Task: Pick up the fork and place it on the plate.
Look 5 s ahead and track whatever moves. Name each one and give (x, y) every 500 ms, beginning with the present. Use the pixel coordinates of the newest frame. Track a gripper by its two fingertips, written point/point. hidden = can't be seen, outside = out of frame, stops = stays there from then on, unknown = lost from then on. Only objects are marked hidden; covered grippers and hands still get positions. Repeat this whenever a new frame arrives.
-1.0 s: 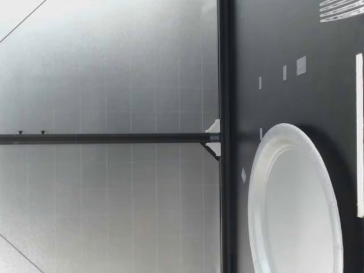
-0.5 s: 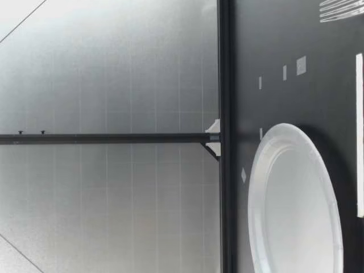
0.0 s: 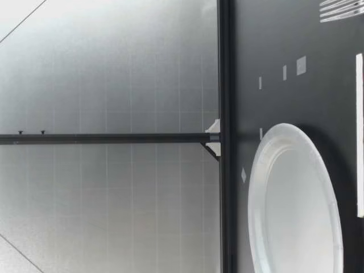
clear plastic fork: (347, 9) (347, 9) (347, 9) (347, 9) (348, 9) (235, 71) (121, 133) (8, 195) (24, 207) (27, 209) (27, 210)
left gripper: outside outside outside outside outside outside outside (35, 205)/(0, 224) (39, 185)/(0, 201) (27, 194)/(9, 201) (26, 194)/(9, 200)
right gripper: outside (361, 2)/(351, 0) outside (363, 8)/(358, 0) (363, 3)/(359, 0) outside outside outside outside outside outside

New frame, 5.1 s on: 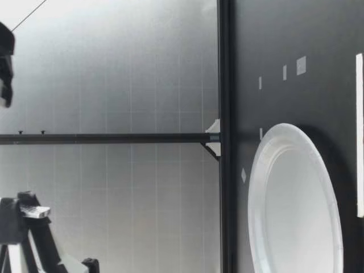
clear plastic fork: (27, 210) (84, 208) (207, 211) (287, 235) (306, 248) (317, 253) (318, 255) (324, 258) (329, 261) stops
left gripper: (26, 194)/(10, 200) (32, 198)/(15, 204) outside outside outside outside outside outside outside outside outside
right gripper: outside (29, 131)/(14, 126) (82, 75)/(52, 68) (108, 64)/(82, 56) (120, 62)/(92, 55) (130, 68)/(101, 60) (130, 68)/(102, 60) (123, 68)/(94, 59) (116, 69)/(86, 58) (102, 68)/(77, 56) (85, 67)/(66, 52)

